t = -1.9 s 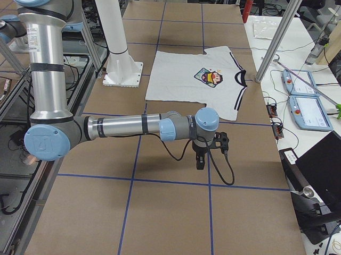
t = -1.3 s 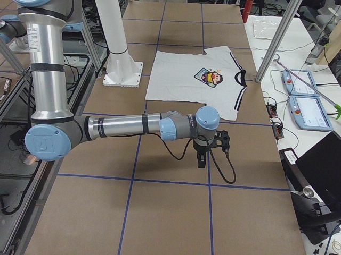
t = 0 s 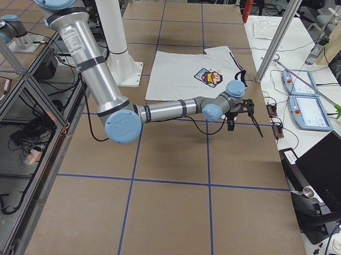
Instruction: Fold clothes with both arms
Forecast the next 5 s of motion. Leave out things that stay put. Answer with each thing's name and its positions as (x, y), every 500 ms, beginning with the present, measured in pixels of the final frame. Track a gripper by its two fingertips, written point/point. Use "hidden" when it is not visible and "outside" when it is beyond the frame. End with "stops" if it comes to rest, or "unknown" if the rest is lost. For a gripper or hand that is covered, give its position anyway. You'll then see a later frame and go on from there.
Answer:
robot's right gripper: (227, 116)/(229, 130) (233, 111)/(235, 123) (235, 112)/(236, 122) (235, 113)/(236, 122) (236, 116)/(237, 124) (236, 117)/(236, 124) (235, 118)/(235, 123) (235, 119)/(235, 119) (235, 111)/(235, 111) (233, 96)/(233, 96) (234, 90)/(234, 90)

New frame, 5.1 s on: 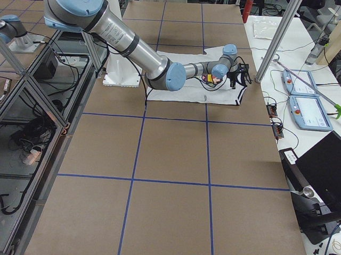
robot's left gripper: outside outside outside (208, 5)/(204, 9) (214, 20)/(214, 24) (219, 32)/(221, 36) (223, 40)/(225, 43) (225, 44)/(227, 46) (224, 46)/(226, 48) (225, 47)/(226, 48) (226, 48)/(226, 48)
robot's right gripper: (234, 89)/(234, 89) (235, 89)/(235, 89) (236, 87)/(235, 91) (235, 81)/(234, 91) (229, 85)/(228, 96) (225, 90)/(224, 101) (224, 93)/(222, 104) (223, 94)/(222, 105) (225, 91)/(224, 103) stops

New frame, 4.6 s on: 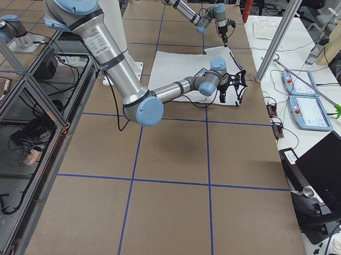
robot's left gripper: (225, 47)/(226, 48) (227, 48)/(227, 48) (228, 52)/(228, 52) (228, 59)/(228, 59) (227, 61)/(228, 62) (223, 58)/(225, 59) (208, 50)/(209, 51) (197, 43)/(198, 43) stops
robot's right gripper: (225, 91)/(224, 102) (225, 91)/(224, 103) (225, 91)/(224, 102) (225, 91)/(224, 102) (225, 91)/(224, 103) (222, 90)/(220, 101) (205, 85)/(200, 97) (175, 82)/(167, 91) (156, 88)/(147, 96) (151, 93)/(143, 100) (151, 94)/(143, 100)

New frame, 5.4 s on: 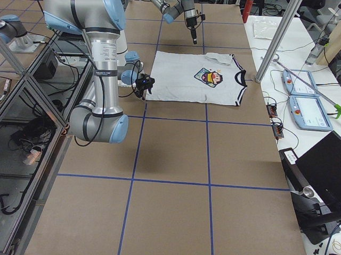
white printed t-shirt: (196, 79) (196, 79) (196, 79) (196, 78) (196, 78) (196, 78) (195, 78) (195, 78) (195, 78) (193, 78) (188, 78)
robot's left gripper: (195, 44)/(195, 45) (194, 44)/(195, 45) (194, 44)/(195, 45) (189, 48)/(190, 49) (172, 48)/(173, 50) (161, 49)/(163, 52) (157, 51)/(158, 54) (156, 52)/(158, 55) (157, 53)/(157, 54) (155, 51)/(155, 51) (150, 50)/(150, 50)
robot's right gripper: (150, 94)/(144, 100) (150, 95)/(144, 101) (148, 97)/(146, 99) (146, 95)/(146, 95) (146, 95)/(146, 95) (146, 95)/(145, 95) (146, 95)/(145, 95) (146, 94)/(145, 95) (146, 94)/(145, 94) (145, 93)/(145, 93) (139, 94)/(139, 95)

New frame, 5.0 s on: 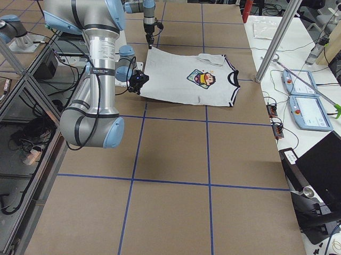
white printed t-shirt: (188, 78) (193, 79) (197, 79) (202, 79) (207, 79) (210, 80) stops
robot's left gripper: (150, 50)/(150, 50) (151, 48)/(152, 48) (173, 44)/(173, 44) (197, 44)/(197, 44) (211, 45)/(211, 46) (218, 49)/(218, 49) (220, 51)/(220, 52) (220, 52)/(220, 53) (221, 52)/(221, 52) (222, 50)/(223, 51) (223, 48)/(225, 49)
robot's right gripper: (139, 94)/(139, 94) (144, 90)/(143, 90) (165, 88)/(165, 88) (192, 90)/(192, 90) (213, 94)/(212, 94) (224, 97)/(224, 97) (227, 99)/(227, 99) (228, 98)/(228, 99) (229, 100)/(229, 100) (231, 97)/(228, 100) (223, 94)/(219, 99)

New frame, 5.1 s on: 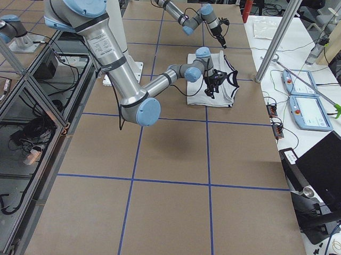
white printed t-shirt: (212, 80) (212, 80) (212, 80) (212, 80) (211, 80) (205, 81) (181, 87) (158, 93) (152, 94) stops
robot's left gripper: (223, 47)/(225, 49) (223, 47)/(225, 48) (223, 47)/(225, 48) (223, 47)/(225, 48) (223, 47)/(225, 48) (223, 46)/(225, 48) (223, 44)/(224, 45) (214, 41)/(215, 41) (199, 44)/(202, 43) (181, 54)/(184, 54) (171, 60)/(174, 62)
robot's right gripper: (217, 93)/(213, 99) (202, 93)/(197, 99) (195, 97)/(190, 103) (194, 100)/(188, 106) (192, 101)/(190, 103) (186, 98)/(185, 98) (156, 95)/(156, 95) (121, 87)/(121, 87) (128, 87)/(123, 91) (171, 79)/(161, 88) (188, 78)/(180, 88)

